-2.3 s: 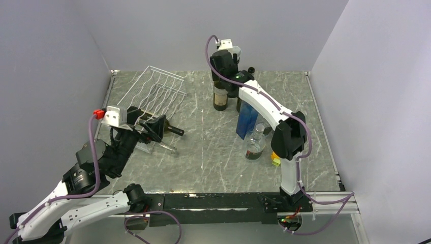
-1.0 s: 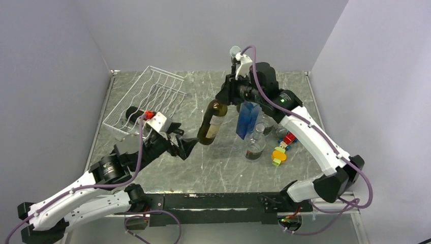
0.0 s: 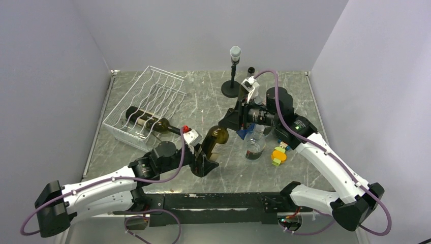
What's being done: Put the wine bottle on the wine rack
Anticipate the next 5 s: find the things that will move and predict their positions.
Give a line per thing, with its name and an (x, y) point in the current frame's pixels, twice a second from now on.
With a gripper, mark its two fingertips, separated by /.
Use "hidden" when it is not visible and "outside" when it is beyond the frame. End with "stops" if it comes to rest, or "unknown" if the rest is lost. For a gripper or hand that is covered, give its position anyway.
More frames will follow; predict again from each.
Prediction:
dark wine bottle with cream label: (215, 138) (215, 139) (213, 143) (210, 152) (203, 151) (200, 152) (198, 151) (197, 151) (196, 149) (197, 146) (198, 141)
robot's left gripper: (207, 149)/(218, 164) (211, 153)/(218, 166) (203, 143)/(211, 160) (194, 139)/(197, 156) (190, 136)/(191, 152) (188, 137)/(189, 152) (187, 136)/(188, 152) (185, 136)/(186, 152) (184, 136)/(185, 151) (186, 129)/(191, 148) (186, 130)/(191, 150)
robot's right gripper: (219, 122)/(223, 119) (221, 125)/(224, 123) (225, 123)/(237, 113) (230, 131)/(240, 118) (221, 153)/(230, 138) (215, 164)/(222, 150) (215, 169)/(220, 157) (217, 167)/(220, 161) (217, 167)/(219, 162) (218, 163)/(221, 157) (220, 159)/(224, 153)

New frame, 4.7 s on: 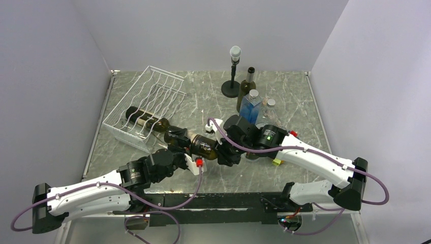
dark wine bottle with cream label: (198, 144) (199, 138) (199, 130) (198, 127) (189, 122) (181, 118) (172, 113) (163, 107) stops
robot's left gripper: (186, 130)/(191, 149) (186, 130)/(190, 150) (172, 122)/(185, 142) (155, 112)/(177, 127) (155, 113)/(178, 124) (151, 114)/(174, 123) stops
robot's right gripper: (219, 161)/(222, 155) (221, 157)/(224, 152) (219, 150)/(224, 145) (213, 145)/(217, 142) (203, 140)/(208, 136) (195, 137)/(199, 133) (183, 129)/(186, 126) (177, 123)/(180, 119) (174, 122)/(177, 118) (170, 119)/(178, 110) (165, 108)/(176, 96)

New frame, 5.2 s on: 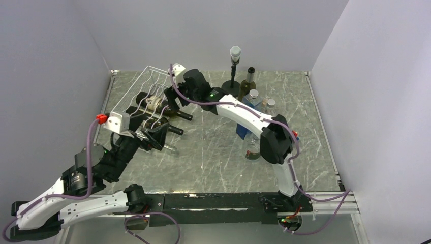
blue square glass bottle: (248, 117) (248, 117) (248, 117) (248, 117) (248, 117) (248, 117) (244, 118) (232, 123) (218, 129) stops
robot's left gripper: (146, 115)/(168, 122) (151, 115)/(173, 123) (165, 117)/(187, 125) (168, 117)/(190, 126) (167, 117)/(189, 125) (166, 118)/(188, 126) (165, 120)/(187, 128) (173, 125)/(193, 134) (192, 137)/(209, 150) (198, 141)/(213, 155) (201, 143)/(214, 155)
robot's right gripper: (169, 104)/(182, 92) (195, 97)/(211, 89) (229, 94)/(251, 85) (250, 106)/(271, 98) (244, 107)/(262, 98) (244, 106)/(255, 100) (243, 106)/(254, 100) (235, 109)/(245, 104) (222, 113)/(231, 109) (220, 115)/(228, 112) (219, 116)/(226, 113)

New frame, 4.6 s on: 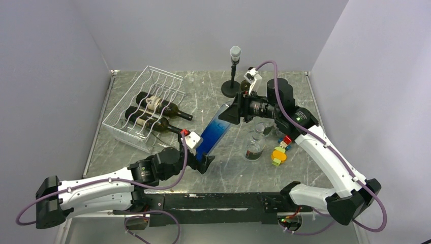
blue square glass bottle: (216, 131) (217, 130) (217, 129) (218, 125) (213, 129) (211, 141) (209, 148) (207, 149) stops
robot's left gripper: (198, 142)/(214, 156) (203, 145)/(213, 156) (201, 143)/(212, 155) (193, 133)/(203, 144) (185, 126)/(194, 137) (184, 127)/(189, 139) (186, 131)/(187, 142) (185, 131)/(186, 141) (183, 130)/(184, 140) stops
robot's right gripper: (219, 116)/(228, 112) (219, 117)/(226, 114) (219, 118)/(226, 114) (224, 114)/(236, 105) (234, 109)/(250, 100) (238, 114)/(254, 100) (221, 143)/(229, 124) (215, 159)/(221, 139) (215, 165)/(221, 147) (216, 164)/(220, 151) (215, 164)/(220, 151)

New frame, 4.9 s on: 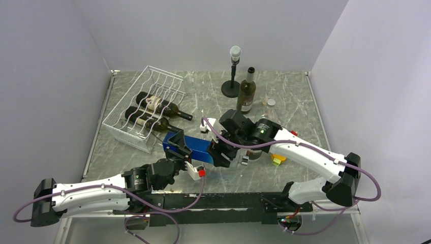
blue square glass bottle: (204, 149) (205, 146) (215, 132) (210, 120) (204, 112) (197, 110) (188, 103) (181, 97) (178, 95) (174, 95) (174, 96)
robot's left gripper: (182, 131)/(183, 141) (178, 123)/(183, 138) (176, 122)/(184, 138) (157, 110)/(180, 125) (145, 108)/(171, 118) (143, 110)/(169, 119) (140, 111)/(166, 120) stops
robot's right gripper: (215, 164)/(220, 151) (216, 160)/(222, 148) (223, 149)/(233, 138) (215, 135)/(226, 128) (208, 126)/(218, 119) (203, 123)/(212, 115) (195, 118)/(202, 110) (188, 110)/(195, 102) (186, 108)/(193, 99) (183, 107)/(188, 97) (180, 104)/(188, 92)

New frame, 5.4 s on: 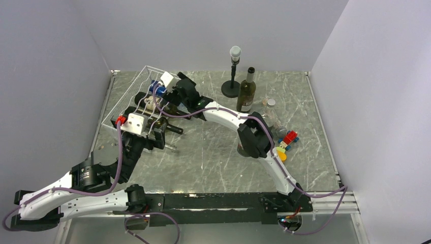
robot's left gripper: (139, 115)/(165, 123) (138, 115)/(164, 123) (139, 116)/(165, 124) (140, 117)/(165, 124) (139, 118)/(165, 125) (139, 118)/(164, 125) (144, 120)/(168, 128) (162, 125)/(184, 134) (182, 129)/(202, 138) (185, 126)/(205, 134) (179, 125)/(199, 132)
robot's right gripper: (174, 94)/(184, 81) (189, 88)/(196, 84) (212, 98)/(221, 97) (209, 105)/(215, 104) (202, 104)/(206, 104) (203, 106)/(210, 105) (206, 89)/(222, 86) (232, 88)/(254, 84) (240, 105)/(261, 100) (239, 124)/(257, 117) (240, 133)/(254, 128)

